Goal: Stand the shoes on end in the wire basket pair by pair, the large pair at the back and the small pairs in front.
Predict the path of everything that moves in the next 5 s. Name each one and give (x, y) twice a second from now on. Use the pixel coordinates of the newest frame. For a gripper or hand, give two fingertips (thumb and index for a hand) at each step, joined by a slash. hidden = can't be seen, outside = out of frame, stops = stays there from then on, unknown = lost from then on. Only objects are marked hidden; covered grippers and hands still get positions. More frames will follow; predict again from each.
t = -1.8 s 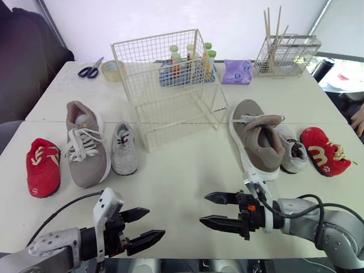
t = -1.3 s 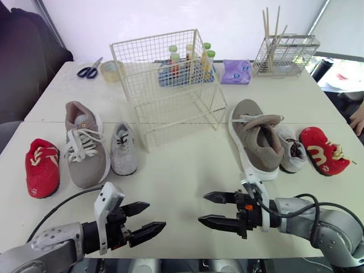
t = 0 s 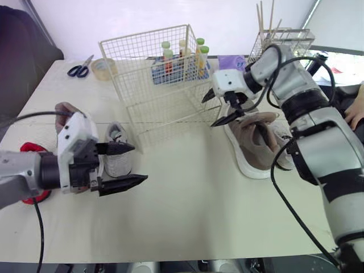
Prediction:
cream wire basket: (162, 89) (164, 90) (176, 96) (173, 112) (165, 115) (162, 116) (166, 115) (170, 114) stops
left gripper: (135, 148)/(148, 177) (125, 151)/(140, 174) (127, 153)/(142, 175) (128, 151)/(142, 173) (122, 159)/(135, 181) (120, 160)/(132, 184) (123, 151)/(133, 179) (130, 144)/(139, 177) (149, 150)/(153, 187) (160, 160)/(160, 197) (157, 162)/(159, 198)
right gripper: (202, 102)/(210, 126) (207, 113)/(207, 119) (218, 124)/(218, 131) (211, 149)/(210, 156) (205, 154)/(204, 161) (203, 156)/(203, 166) (207, 152)/(208, 170) (212, 140)/(212, 166) (238, 131)/(231, 153) (268, 140)/(254, 156) (272, 146)/(253, 157)

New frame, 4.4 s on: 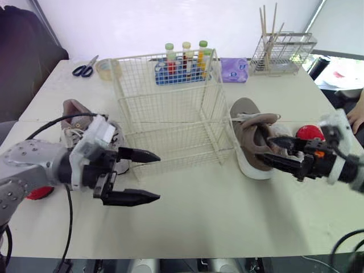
cream wire basket: (172, 114) (172, 114) (171, 114) (171, 113) (170, 113) (168, 113) (162, 114) (164, 111) stops
large taupe sneaker with loose tongue: (255, 138) (254, 138) (254, 137) (267, 108) (280, 79) (281, 51) (236, 45) (211, 110) (198, 134) (189, 144) (190, 139)
large taupe sneaker with white laces: (81, 143) (81, 144) (80, 145) (80, 145) (80, 145) (78, 147) (72, 150) (73, 148) (73, 148) (73, 148) (76, 146)
left gripper: (161, 159)/(160, 197) (158, 162)/(159, 198) (155, 164)/(158, 199) (153, 158)/(156, 191) (152, 151)/(155, 182) (150, 143)/(152, 171) (138, 125)/(139, 150) (126, 111)/(126, 136) (150, 123)/(144, 152) (164, 148)/(158, 173) (171, 159)/(166, 173)
right gripper: (267, 139)/(255, 155) (271, 145)/(253, 157) (275, 150)/(251, 159) (294, 118)/(277, 126) (314, 86)/(303, 93) (325, 48)/(320, 55) (295, 12)/(303, 20) (254, 73)/(273, 85) (237, 99)/(262, 107) (226, 99)/(252, 113) (254, 70)/(266, 94)
human hand: (348, 123)/(354, 131) (346, 123)/(353, 131) (345, 123)/(351, 131) (346, 123)/(352, 131) (347, 122)/(354, 131) (346, 121)/(353, 130) (342, 117)/(348, 125) (344, 118)/(351, 127) stops

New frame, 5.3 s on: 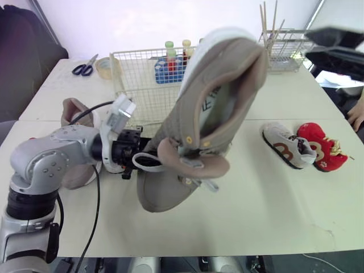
large taupe sneaker with loose tongue: (201, 121) (204, 109) (199, 105) (198, 93) (204, 93) (208, 89) (217, 48) (216, 27) (197, 36) (183, 48) (182, 56)
left gripper: (177, 150)/(174, 163) (185, 142)/(183, 153) (184, 140)/(182, 148) (181, 133)/(179, 144) (183, 134)/(181, 145) (177, 130)/(177, 141) (142, 110)/(146, 131) (121, 102)/(129, 129) (122, 111)/(132, 137) (125, 116)/(136, 141) (126, 115)/(137, 139)
right gripper: (304, 34)/(304, 55) (254, 79)/(249, 89) (236, 85)/(230, 93) (230, 101)/(234, 113) (217, 116)/(215, 133) (212, 107)/(210, 117) (229, 53)/(225, 62) (229, 24)/(225, 35) (206, 33)/(203, 48) (186, 47)/(185, 69) (205, 44)/(199, 67)

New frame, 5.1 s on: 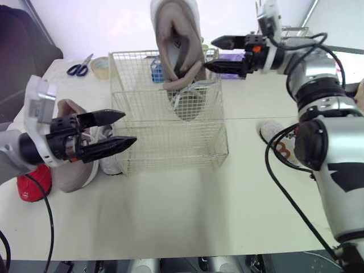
cream wire basket: (168, 111) (169, 111) (162, 113) (166, 111) (170, 111) (171, 111) (173, 111) (176, 111) (171, 111) (175, 111) (174, 111)
large taupe sneaker with loose tongue: (182, 57) (184, 57) (175, 58) (181, 58) (185, 57) (187, 58) (188, 58) (192, 58) (186, 58) stops
large taupe sneaker with white laces: (75, 146) (77, 145) (70, 149) (75, 146) (78, 143) (57, 99) (36, 55) (56, 6) (120, 10) (139, 20) (139, 36)
left gripper: (126, 114)/(137, 138) (118, 110)/(131, 133) outside (59, 139)/(64, 139) (72, 139)/(77, 139) outside outside outside (93, 0)/(99, 1) (113, 6)/(121, 11) (112, 32)/(124, 41)
right gripper: (211, 43)/(203, 65) (237, 33)/(231, 57) (215, 86)/(240, 114) (187, 110)/(196, 148) (192, 112)/(205, 155) (203, 95)/(210, 138) (213, 78)/(215, 120) (232, 59)/(226, 99) (239, 51)/(230, 91) stops

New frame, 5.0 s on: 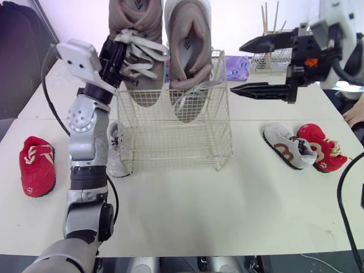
cream wire basket: (174, 111) (174, 111) (173, 111) (173, 111) (174, 112) (179, 112) (173, 113) (170, 114) (169, 114) stops
large taupe sneaker with loose tongue: (189, 58) (189, 58) (189, 58) (189, 58) (191, 59) (198, 59) (190, 60) (187, 61) (186, 61) (184, 60) (182, 59)
large taupe sneaker with white laces: (139, 35) (138, 40) (130, 45) (140, 62) (141, 67) (147, 67) (142, 69) (139, 71) (138, 70) (136, 70) (134, 70)
small white shoe with brown logo: (290, 146) (290, 146) (289, 146) (288, 146) (289, 146) (294, 149) (286, 147) (285, 146) (286, 139) (296, 91) (307, 43)
left gripper: (113, 31)/(123, 40) (105, 38)/(128, 51) (96, 42)/(118, 52) (97, 31)/(119, 43) (79, 38)/(100, 50) (143, 98)/(157, 124) (185, 134)/(192, 169) (180, 136)/(187, 169) (172, 140)/(178, 174) (160, 127)/(165, 156) (147, 113)/(153, 137)
right gripper: (239, 49)/(230, 89) (237, 47)/(228, 87) (236, 46)/(227, 85) (235, 47)/(225, 86) (240, 59)/(230, 94) (282, 92)/(264, 112) (334, 145)/(307, 154) (319, 162)/(294, 167) (306, 148)/(286, 153) (318, 98)/(303, 106) (330, 49)/(321, 58)

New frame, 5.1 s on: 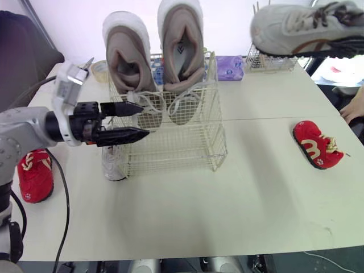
small white shoe with brown logo: (310, 31) (242, 121) (207, 152) (201, 158) (196, 158) (199, 148) (209, 128) (212, 124) (215, 126) (218, 117) (222, 77)
left gripper: (144, 109)/(150, 133) (154, 117)/(154, 140) (174, 134)/(169, 158) (181, 150)/(178, 173) (183, 151)/(183, 170) (185, 149)/(188, 159) (194, 134)/(201, 142) (196, 130)/(203, 138) (195, 132)/(202, 143) (184, 129)/(191, 145) (162, 132)/(169, 153)
right gripper: (333, 35)/(325, 46) (263, 98)/(266, 124) (223, 121)/(239, 142) (213, 126)/(231, 146) (212, 116)/(226, 140) (227, 81)/(225, 120) (247, 93)/(248, 105) (236, 98)/(232, 107) (234, 105)/(230, 116) (233, 96)/(226, 111) (235, 59)/(229, 75)

